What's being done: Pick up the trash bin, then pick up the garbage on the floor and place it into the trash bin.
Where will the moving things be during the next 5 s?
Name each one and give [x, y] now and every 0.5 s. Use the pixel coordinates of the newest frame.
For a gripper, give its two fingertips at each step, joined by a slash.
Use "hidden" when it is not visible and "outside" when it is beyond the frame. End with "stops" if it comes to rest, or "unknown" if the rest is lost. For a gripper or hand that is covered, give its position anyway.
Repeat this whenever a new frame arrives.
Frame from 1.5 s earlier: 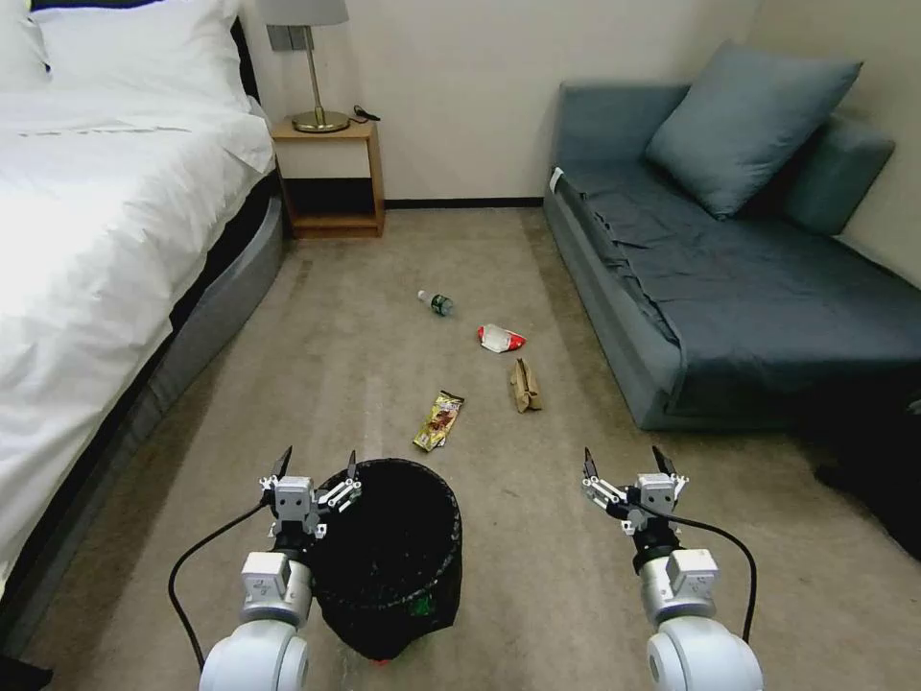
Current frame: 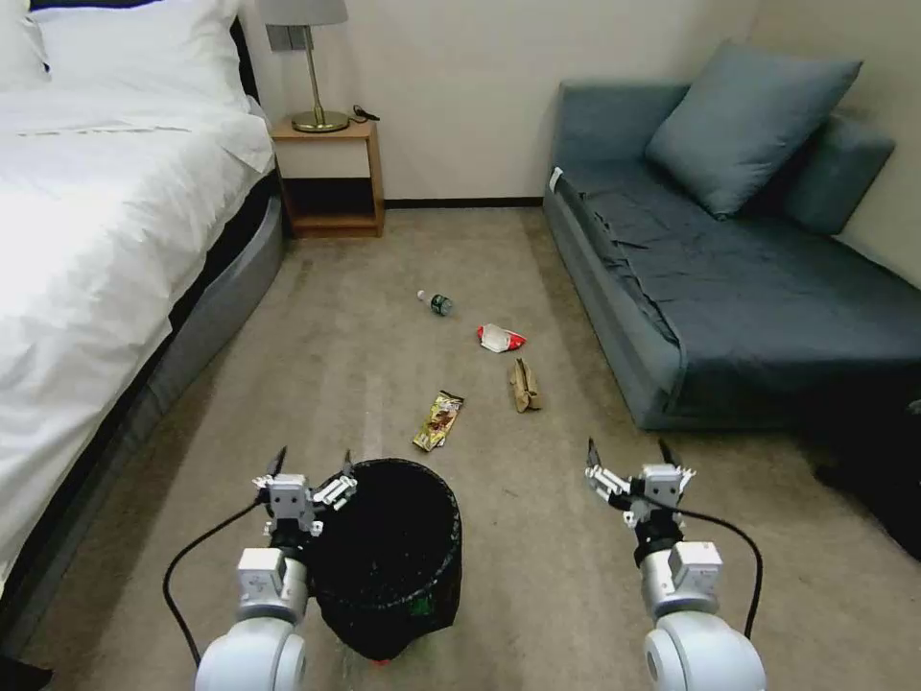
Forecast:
black trash bin: [383, 556] [383, 556] [383, 556] [383, 556] [383, 556] [383, 556] [383, 556] [383, 556] [380, 556] [329, 506] [300, 513]
robot's left gripper: [284, 456]/[350, 457] [238, 452]/[310, 443] [250, 471]/[322, 459] [259, 499]/[330, 489] [259, 541]/[327, 526] [268, 556]/[329, 537] [288, 556]/[328, 542] [310, 553]/[317, 550] [310, 546]/[311, 545] [248, 491]/[249, 491] [223, 500]/[225, 500]
robot's right gripper: [661, 445]/[593, 445] [692, 430]/[616, 422] [700, 426]/[623, 418] [703, 428]/[626, 420] [701, 431]/[625, 423] [704, 432]/[628, 423] [709, 433]/[632, 423] [714, 433]/[636, 422] [716, 435]/[640, 421] [708, 423]/[636, 406] [684, 420]/[613, 410]

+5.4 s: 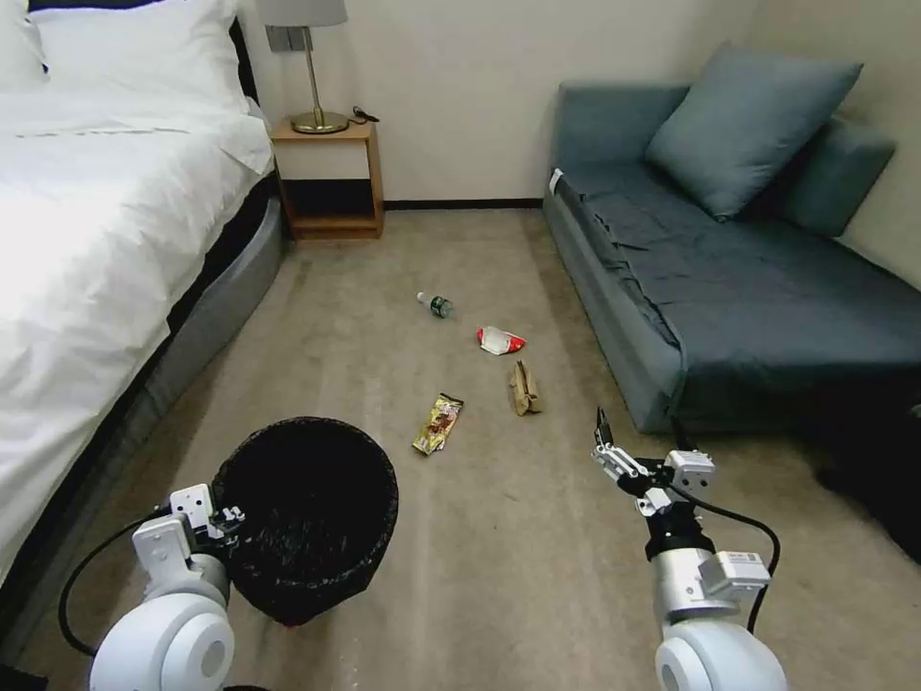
black trash bin: [305, 518] [302, 513] [299, 510] [296, 503] [290, 500] [284, 500] [285, 500] [283, 504] [279, 513] stops
brown paper bag: [525, 389] [531, 420] [538, 461] [541, 482] [543, 495] stops
yellow snack wrapper: [439, 423] [437, 462] [435, 510] [433, 535] [432, 550] stops
red and white wrapper: [499, 341] [504, 366] [507, 394] [508, 411] [509, 420] stops
robot's left gripper: [227, 504]/[228, 503] [225, 500]/[227, 500] [224, 497]/[226, 497] [223, 493]/[224, 493] [215, 487]/[216, 487] [209, 487]/[211, 487] [211, 487]/[212, 487] [210, 496]/[211, 495] [205, 504]/[206, 503] stops
robot's right gripper: [673, 421]/[602, 415] [667, 423]/[596, 418] [664, 426]/[594, 421] [659, 423]/[589, 419] [622, 437]/[558, 433] [614, 442]/[552, 440] [587, 451]/[530, 452] [569, 486]/[523, 502] [553, 505]/[515, 524] [550, 508]/[526, 519] [549, 514]/[546, 515]

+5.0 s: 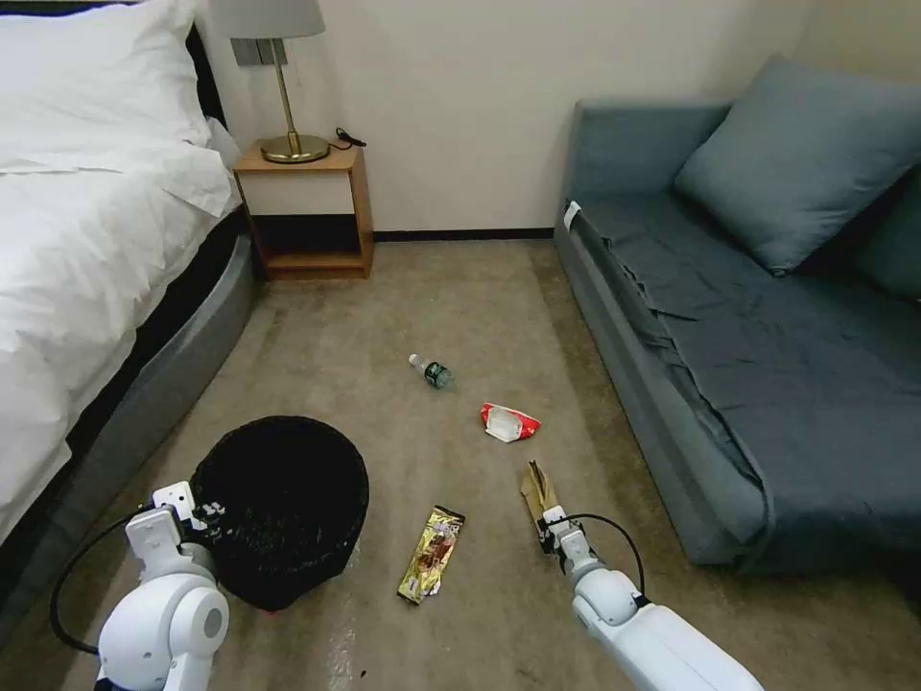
black trash bin: [279, 511] [291, 508] [303, 506] [299, 505] [290, 505] [282, 505] [274, 507] stops
brown paper bag: [543, 501] [449, 477] [355, 453] [329, 467] [319, 492] [309, 516] [301, 522] stops
robot's left gripper: [204, 503]/[206, 502] [211, 501]/[212, 501] [236, 497]/[237, 496] [227, 498]/[229, 497] [226, 498]/[228, 498] [205, 498]/[207, 497] [197, 502]/[199, 501] stops
robot's right gripper: [549, 514]/[546, 515] [545, 461]/[543, 462] [383, 439]/[380, 440] [323, 508]/[314, 514] [337, 467]/[295, 491] [490, 443]/[436, 461] [455, 525]/[407, 548] [445, 544]/[400, 575] [444, 545]/[402, 577] [451, 552]/[411, 584] [454, 555]/[416, 585]

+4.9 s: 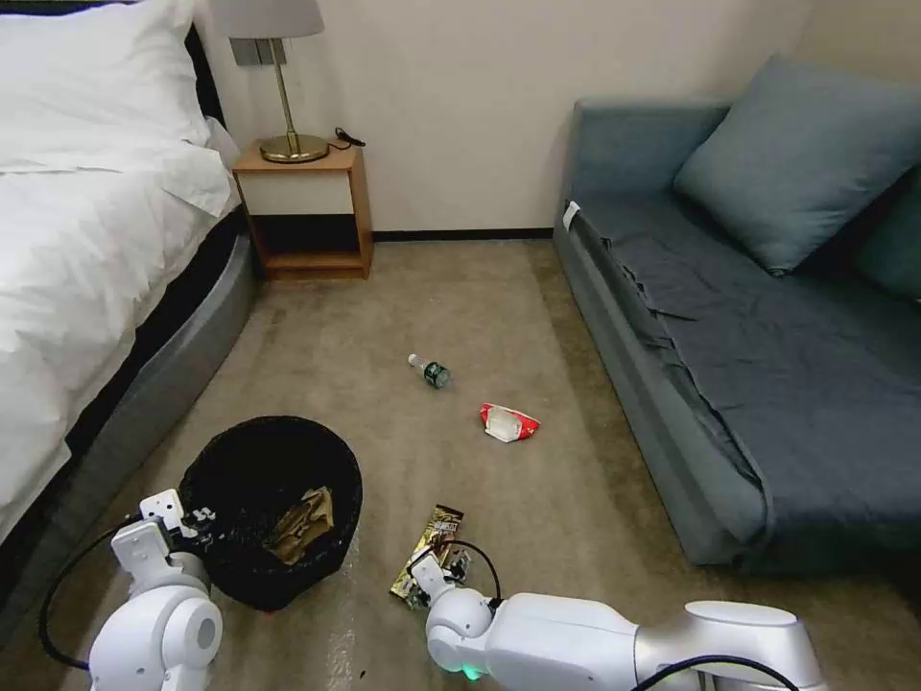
black trash bin: [271, 511] [271, 511] [271, 511] [271, 511] [272, 509] [267, 506] [257, 502] [246, 498] stops
brown paper bag: [298, 525] [298, 525] [298, 525] [298, 525] [300, 524] [295, 520] [286, 516] [276, 513] stops
yellow snack wrapper: [427, 553] [426, 544] [414, 549] [422, 536] [435, 526] stops
robot's left gripper: [195, 507]/[197, 506] [195, 508]/[197, 507] [198, 508]/[199, 507] [196, 509]/[198, 508] [197, 505]/[199, 504] [189, 503]/[191, 502] [178, 495]/[180, 494] [168, 497]/[170, 496] stops
robot's right gripper: [455, 555]/[416, 587] [443, 556]/[420, 575] [428, 560]/[427, 561] [430, 541]/[429, 541] [460, 492]/[459, 492] [471, 492]/[469, 493] [458, 501]/[438, 520] [460, 521]/[428, 560] [463, 524]/[436, 559] [458, 535]/[447, 548] [454, 540]/[454, 540]

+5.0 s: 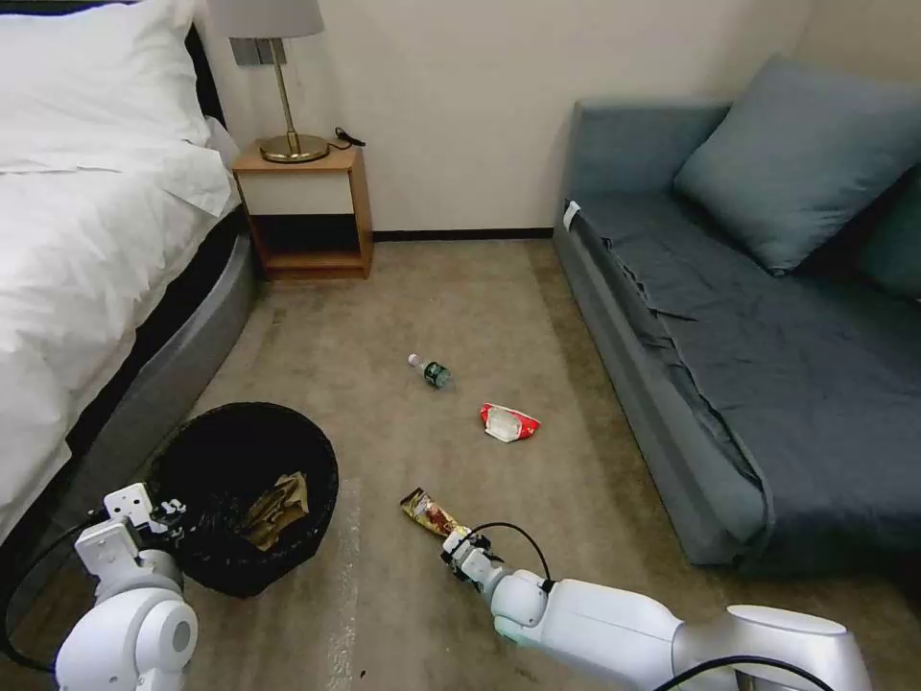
black trash bin: [245, 497] [245, 494] [271, 489] [279, 484] [279, 480] [279, 476] [278, 473] [272, 472] [267, 470] stops
brown paper bag: [273, 511] [273, 507] [301, 504] [311, 498] [311, 495] [311, 492] [310, 489] [305, 487] [301, 485] stops
yellow snack wrapper: [440, 524] [456, 410] [298, 452] [315, 479] hidden hidden hidden hidden hidden hidden hidden
red and white wrapper: [508, 422] [508, 422] [508, 422] [508, 422] [508, 422] [508, 422] [508, 425] [509, 439] [509, 453] [511, 475] [515, 510]
robot's left gripper: [163, 497]/[165, 496] [164, 494]/[166, 493] [196, 489]/[198, 489] [203, 488]/[205, 487] [207, 488]/[209, 488] [206, 482]/[207, 481] [201, 477]/[203, 476] [194, 475]/[195, 474] [194, 475]/[196, 475] [188, 474]/[190, 473] [185, 474]/[187, 474]
robot's right gripper: [454, 540]/[454, 540] [474, 435]/[474, 435] [325, 486]/[325, 486] [312, 492]/[302, 501] [336, 437]/[294, 467] [464, 316]/[402, 332] [662, 312]/[585, 316] [653, 393]/[576, 394] [640, 392]/[565, 396] [629, 392]/[558, 398] [624, 392]/[554, 399]

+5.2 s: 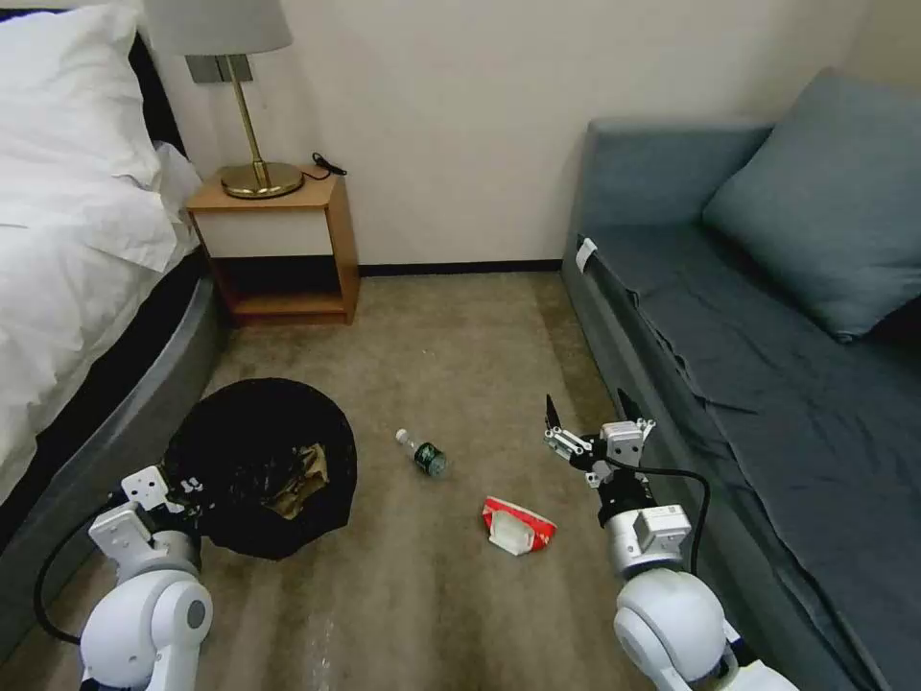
black trash bin: [260, 468] [256, 471] [253, 475] [252, 480] [250, 484] [250, 483] [250, 482] [250, 481] [252, 480] [254, 479] [263, 479]
red and white wrapper: [517, 525] [520, 548] [520, 548] [520, 548] [520, 548] [520, 544] [518, 543] [518, 543] [517, 543] [498, 515] [425, 411]
robot's left gripper: [185, 474]/[187, 473] [181, 477]/[183, 476] [177, 483]/[179, 482] [177, 488]/[178, 487] [175, 493]/[177, 492] [176, 493]/[178, 492] [177, 490]/[178, 489] [176, 490]/[178, 489] [178, 488]/[179, 487] [178, 487]/[179, 486] [187, 487]/[188, 486]
robot's right gripper: [620, 394]/[551, 401] [574, 388]/[516, 410] [531, 467]/[493, 499] [531, 511]/[504, 550] [546, 518]/[523, 554] [542, 525]/[525, 551] [536, 524]/[515, 558] [527, 532]/[516, 552] [519, 541]/[519, 541] [512, 521]/[512, 521] [458, 407]/[458, 407]

